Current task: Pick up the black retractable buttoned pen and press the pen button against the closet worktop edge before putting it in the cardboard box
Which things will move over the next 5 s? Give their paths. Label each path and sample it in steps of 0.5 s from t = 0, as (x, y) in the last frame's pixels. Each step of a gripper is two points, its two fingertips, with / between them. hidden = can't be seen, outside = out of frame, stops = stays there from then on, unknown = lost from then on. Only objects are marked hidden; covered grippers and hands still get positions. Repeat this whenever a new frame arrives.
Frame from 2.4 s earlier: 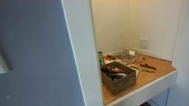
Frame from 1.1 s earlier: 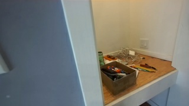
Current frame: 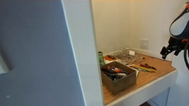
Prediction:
gripper: (175, 55)/(164, 58) (173, 57)/(162, 61) (172, 59)/(161, 63) (166, 63)/(156, 66) (162, 65)/(153, 67) (161, 66)/(154, 67) (158, 65)/(153, 66) (157, 66)/(151, 67) (157, 68)/(152, 69) (154, 67)/(153, 68) (154, 68)/(153, 68)

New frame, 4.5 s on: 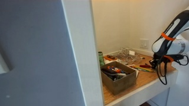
black retractable pen: (151, 67) (153, 67) (160, 70) (167, 73) (172, 78) (176, 83) (177, 84) (178, 85) (176, 86) (175, 87) (173, 88)
gripper: (154, 67)/(153, 68) (154, 68)/(153, 68) (162, 70)/(161, 70) (170, 74)/(169, 75) (178, 81)/(177, 81) (184, 85)/(182, 85) (186, 86)/(185, 86) (186, 88)/(184, 88) (183, 88)/(181, 88) (176, 88)/(175, 88) (176, 89)/(174, 89)

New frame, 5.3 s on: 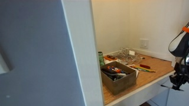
black retractable pen: (172, 88) (171, 89) (174, 87) (171, 76) (162, 60) (147, 53) (141, 50) (133, 50) (119, 52) (117, 60) (120, 65)
gripper: (176, 89)/(174, 89) (175, 89)/(173, 89) (178, 88)/(177, 88) (178, 76)/(177, 76) (166, 61)/(165, 61) (149, 53)/(149, 53) (146, 51)/(145, 51) (136, 50)/(136, 50) (122, 53)/(122, 53) (121, 61)/(120, 61) (122, 65)/(121, 65)

